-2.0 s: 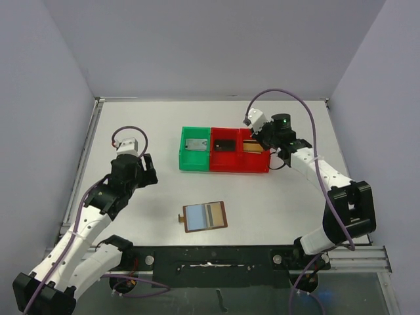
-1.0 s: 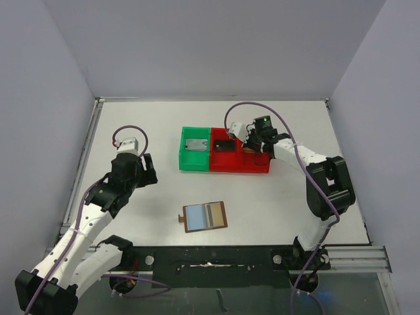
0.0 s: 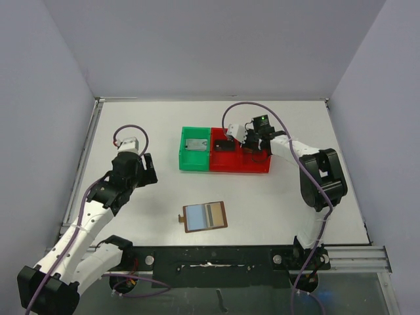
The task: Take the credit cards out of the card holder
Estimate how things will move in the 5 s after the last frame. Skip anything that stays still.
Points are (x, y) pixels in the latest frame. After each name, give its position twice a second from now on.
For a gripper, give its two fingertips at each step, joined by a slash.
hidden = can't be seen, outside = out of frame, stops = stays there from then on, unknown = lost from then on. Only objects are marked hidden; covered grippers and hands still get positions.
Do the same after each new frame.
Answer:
robot's left gripper: (137, 175)/(154, 172) (137, 175)/(154, 172) (138, 176)/(155, 173) (139, 176)/(156, 173) (163, 188)/(176, 185) (183, 207)/(195, 205) (186, 211)/(197, 209) (185, 218)/(193, 217) (187, 219)/(192, 218) stops
robot's right gripper: (252, 144)/(253, 141) (254, 146)/(255, 142) (253, 141)/(255, 136) (248, 136)/(261, 131) (219, 189)/(232, 188) (215, 203)/(224, 204) (215, 209)/(221, 210) (215, 211)/(219, 211) (212, 210)/(220, 211) (210, 211)/(216, 211) (216, 204)/(222, 205)

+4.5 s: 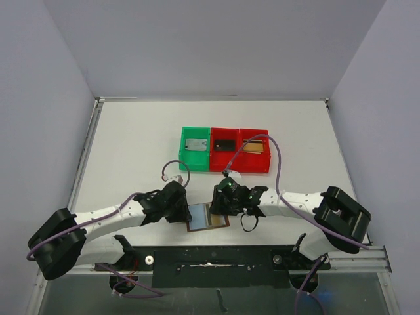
gold card with black stripe: (217, 214) (216, 214) (215, 214) (214, 215) (212, 215) (211, 215) (210, 215) (209, 215) (205, 216) stops
robot's left gripper: (187, 219)/(191, 218) (185, 219)/(189, 218) (185, 219)/(190, 218) (184, 213)/(193, 211) (199, 214)/(204, 212) (201, 217)/(203, 215) (204, 216)/(205, 216) (203, 216)/(203, 216) (199, 218)/(199, 218) stops
robot's right gripper: (210, 211)/(217, 211) (216, 203)/(222, 205) (212, 211)/(218, 212) (211, 211)/(217, 212) (210, 211)/(216, 212) (210, 211)/(215, 212) (210, 211)/(215, 212) (210, 211)/(215, 212) (210, 211)/(214, 212) (209, 210)/(214, 210) (204, 212)/(208, 212)

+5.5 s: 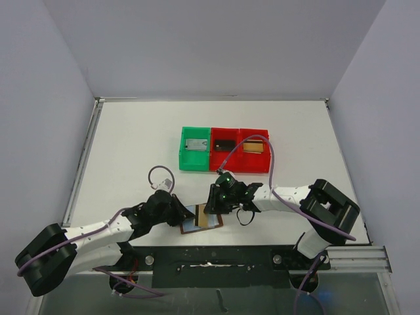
gold card with black stripe: (201, 215) (202, 215) (202, 215) (200, 215) (196, 213) (192, 213) (192, 212) (196, 205) (200, 198) (204, 196) (207, 194)
robot's left gripper: (195, 216)/(195, 216) (194, 216)/(194, 216) (196, 216)/(197, 216) (198, 217)/(198, 217) (193, 214)/(193, 214) (189, 213)/(189, 213) (189, 214)/(189, 214) (194, 206)/(194, 206) (198, 198)/(198, 198) (201, 195)/(201, 195) (203, 196)/(203, 196)
robot's right gripper: (205, 212)/(208, 212) (203, 210)/(208, 210) (201, 213)/(206, 213) (201, 212)/(205, 213) (204, 211)/(208, 211) (195, 211)/(198, 211) (198, 212)/(202, 212) (214, 193)/(226, 195) (220, 186)/(232, 188) (219, 187)/(229, 188) (225, 185)/(233, 186)

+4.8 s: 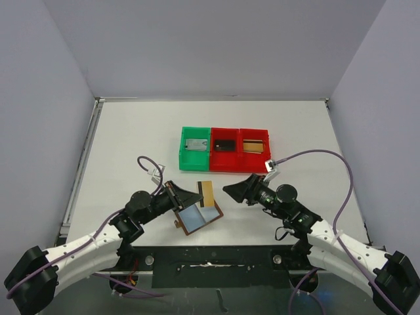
gold card with black stripe: (206, 194) (208, 193) (209, 193) (209, 193) (210, 193) (211, 193) (218, 188) (240, 169) (260, 155) (268, 149) (256, 149)
robot's left gripper: (203, 195)/(203, 195) (204, 195)/(204, 195) (205, 194)/(205, 194) (205, 194)/(205, 194) (206, 195)/(206, 195) (205, 195)/(206, 195) (202, 195)/(206, 194) (190, 198)/(199, 194) (189, 206)/(201, 202) (189, 208)/(201, 205) (187, 210)/(199, 207)
robot's right gripper: (224, 186)/(232, 187) (220, 186)/(227, 186) (213, 188)/(216, 188) (212, 189)/(213, 188) (211, 193)/(211, 192) (211, 193)/(211, 193) (216, 188)/(216, 188) (238, 170)/(238, 170) (268, 152)/(268, 152) (261, 152)/(261, 152) (262, 146)/(262, 146)

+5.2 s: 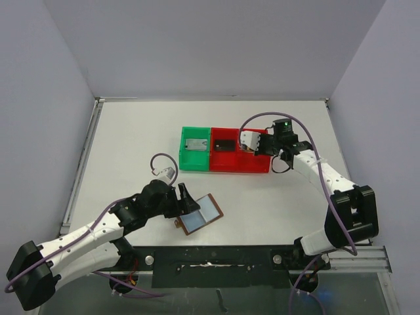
robot's left gripper: (187, 210)/(199, 207) (186, 209)/(198, 207) (185, 209)/(198, 207) (185, 209)/(198, 207) (185, 210)/(198, 207) (186, 211)/(199, 208) (186, 211)/(199, 208) (186, 209)/(198, 205) (185, 212)/(197, 207) (185, 216)/(197, 211) (188, 218)/(198, 214)
robot's right gripper: (257, 143)/(257, 143) (253, 142)/(253, 142) (253, 137)/(253, 137) (252, 141)/(252, 138) (252, 145)/(253, 138) (251, 146)/(252, 136) (251, 148)/(253, 137) (252, 143)/(254, 131) (240, 145)/(250, 136) (212, 197)/(221, 197) (208, 208)/(215, 208)

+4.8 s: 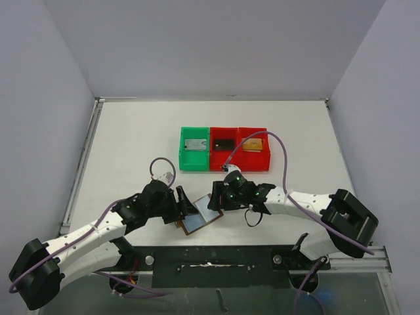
brown card holder: (199, 214) (197, 214) (196, 214) (196, 214) (199, 212) (205, 211) (206, 211) (206, 211) stops
robot's left gripper: (186, 217)/(198, 212) (186, 221)/(197, 217) (184, 225)/(192, 222) (182, 223)/(191, 220) (185, 221)/(193, 216) (192, 217)/(196, 213) (193, 214)/(197, 212) (184, 219)/(193, 215) (186, 217)/(194, 213) (188, 216)/(197, 211) (191, 215)/(198, 210)
robot's right gripper: (208, 206)/(218, 206) (209, 208)/(214, 208) (202, 210)/(203, 210) (209, 208)/(212, 209) (209, 213)/(209, 213) stops

